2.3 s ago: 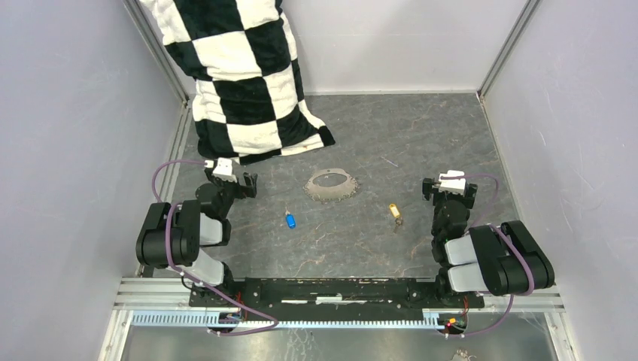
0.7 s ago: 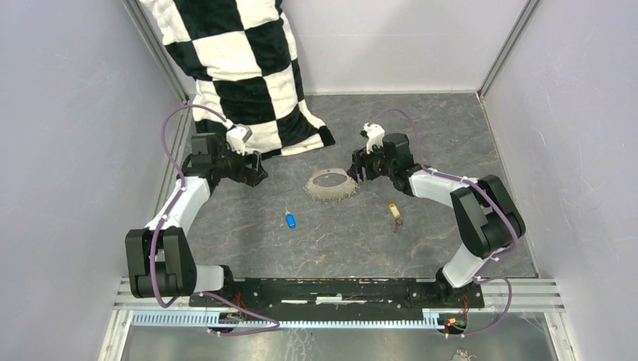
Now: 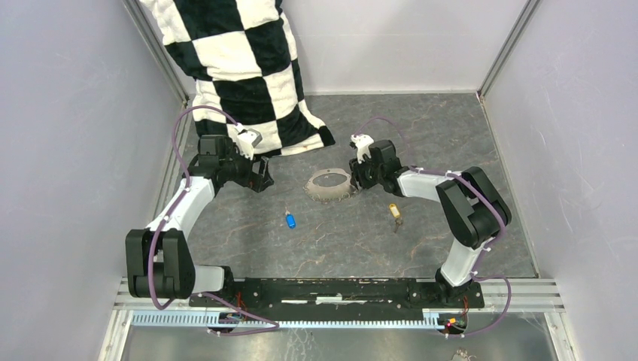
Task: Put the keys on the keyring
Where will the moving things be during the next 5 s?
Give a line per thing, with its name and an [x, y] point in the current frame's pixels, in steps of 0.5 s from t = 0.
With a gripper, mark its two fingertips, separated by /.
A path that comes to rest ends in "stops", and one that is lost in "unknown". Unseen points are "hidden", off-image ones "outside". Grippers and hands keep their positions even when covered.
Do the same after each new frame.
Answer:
large flat metal keyring: [330, 184] [329, 184] [327, 184] [326, 184] [324, 184] [324, 184] [323, 181] [318, 175] [319, 184] [318, 205] [307, 221]
robot's left gripper: [253, 171]/[272, 181] [253, 171]/[272, 183] [256, 175]/[274, 188] [262, 162]/[278, 180] [264, 165]/[279, 183] [264, 168]/[279, 186] [264, 169]/[279, 186] [265, 169]/[280, 187] [279, 168]/[289, 192] [294, 172]/[297, 204] [303, 184]/[301, 218]
robot's right gripper: [352, 182]/[359, 177] [353, 178]/[357, 176] [350, 175]/[350, 175] [339, 170]/[343, 167] [339, 176]/[354, 165] [341, 172]/[349, 166] [344, 171]/[346, 169] [338, 167]/[338, 167] [321, 169]/[321, 169] [309, 190]/[309, 190] [296, 206]/[296, 206]

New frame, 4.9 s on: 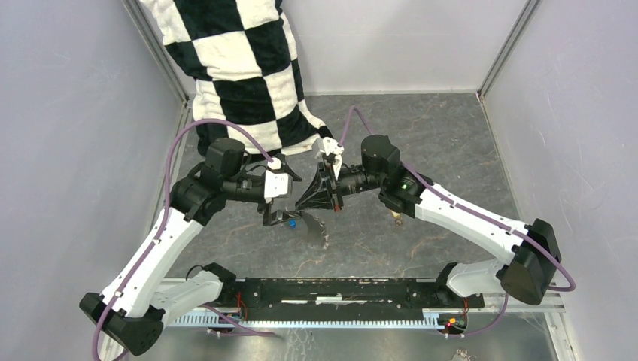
large flat metal keyring: [307, 221] [307, 218] [310, 215] [307, 209] [303, 202] [296, 198] [297, 204] [300, 223] [300, 235] [298, 243] [299, 241]
robot's left gripper: [302, 182]/[301, 216] [304, 203]/[302, 217] [304, 211]/[304, 211] [299, 207]/[299, 207] [299, 203]/[299, 203] [299, 202]/[299, 202] [298, 200]/[297, 205] [294, 197]/[294, 217] [293, 202]/[293, 222] [297, 206]/[297, 223] [298, 211]/[297, 222]
robot's right gripper: [297, 205]/[297, 205] [292, 208]/[292, 208] [297, 208]/[296, 198] [306, 218]/[302, 192] [298, 221]/[294, 198] [294, 209]/[293, 198] [292, 203]/[292, 203] [302, 210]/[302, 210] [307, 217]/[307, 217] [303, 220]/[303, 220] [302, 216]/[302, 216]

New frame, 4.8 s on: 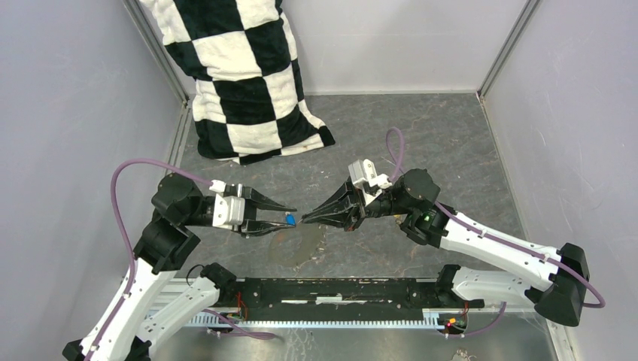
large flat metal keyring: [298, 244] [300, 234] [299, 232] [300, 232] [302, 231] [302, 226] [300, 222] [301, 220] [304, 226] stops
robot's left gripper: [298, 210]/[297, 223] [298, 211]/[297, 227] [301, 205]/[301, 212] [301, 207]/[301, 207] [298, 224]/[298, 224] [296, 231]/[296, 231] [294, 234]/[294, 234] [295, 235]/[295, 235] [297, 231]/[297, 231] [303, 223]/[303, 223] [304, 222]/[304, 222]
robot's right gripper: [302, 218]/[302, 218] [302, 208]/[302, 208] [302, 206]/[302, 206] [303, 211]/[303, 201] [318, 219]/[317, 193] [316, 222]/[314, 201] [312, 223]/[310, 204] [310, 226]/[307, 207] [303, 229]/[299, 210] [302, 222]/[298, 205] [300, 223]/[298, 210]

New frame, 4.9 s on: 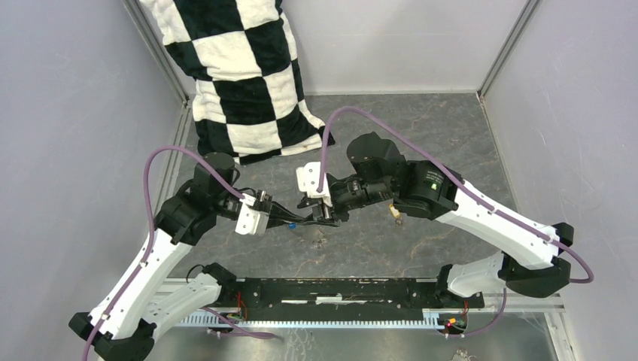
large flat metal keyring: [305, 229] [303, 229] [301, 229] [299, 224] [303, 225] [307, 225] [308, 224] [302, 220] [306, 226] [298, 242] [298, 243]
robot's left gripper: [305, 222]/[305, 222] [304, 223]/[304, 223] [304, 206]/[298, 235] [294, 211]/[294, 225] [300, 216]/[300, 227] [303, 212]/[303, 227] [302, 221]/[301, 231] [300, 218]/[298, 232] [299, 216]/[298, 232] [298, 229]/[297, 233] [297, 227]/[295, 236]
robot's right gripper: [300, 223]/[298, 208] [303, 223]/[302, 216] [306, 217]/[306, 217] [304, 212]/[304, 212] [304, 214]/[304, 214] [302, 216]/[302, 216] [299, 222]/[299, 222] [299, 226]/[299, 226] stops

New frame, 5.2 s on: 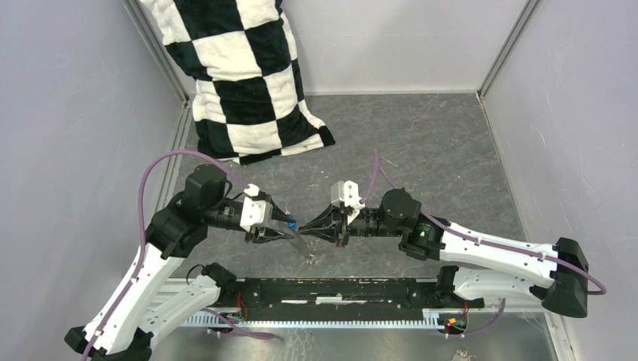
large flat metal keyring: [298, 242] [301, 235] [302, 229] [303, 221] [302, 215] [301, 210] [295, 229] [293, 243] stops
robot's left gripper: [296, 222]/[295, 235] [290, 222]/[290, 223] [298, 213]/[299, 229] [301, 212]/[300, 232] [300, 206]/[300, 227] [302, 199]/[304, 222] [297, 186]/[301, 221] [300, 201]/[296, 236] [293, 241]/[292, 242] [290, 244]/[290, 244] [287, 245]/[287, 245]

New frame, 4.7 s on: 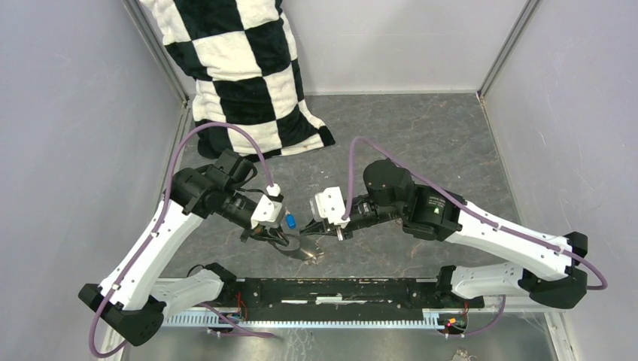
large flat metal keyring: [295, 246] [295, 245] [294, 244] [294, 233] [293, 210] [291, 203] [289, 201] [288, 197] stops
robot's left gripper: [289, 244]/[289, 244] [287, 244]/[287, 244] [282, 242]/[282, 242] [284, 236]/[284, 236] [290, 220]/[290, 220] [290, 209]/[290, 209] [290, 207]/[290, 207] [289, 207]/[289, 207] [287, 204]/[287, 204] [285, 203]/[285, 203] [283, 200]/[283, 200]
robot's right gripper: [300, 231]/[300, 231] [299, 238]/[298, 234] [305, 243]/[301, 227] [308, 249]/[305, 231] [310, 238]/[310, 223] [302, 250]/[301, 239] [302, 237]/[303, 226] [302, 232]/[303, 224] [301, 233]/[302, 229] [298, 228]/[298, 228] [303, 220]/[303, 220]

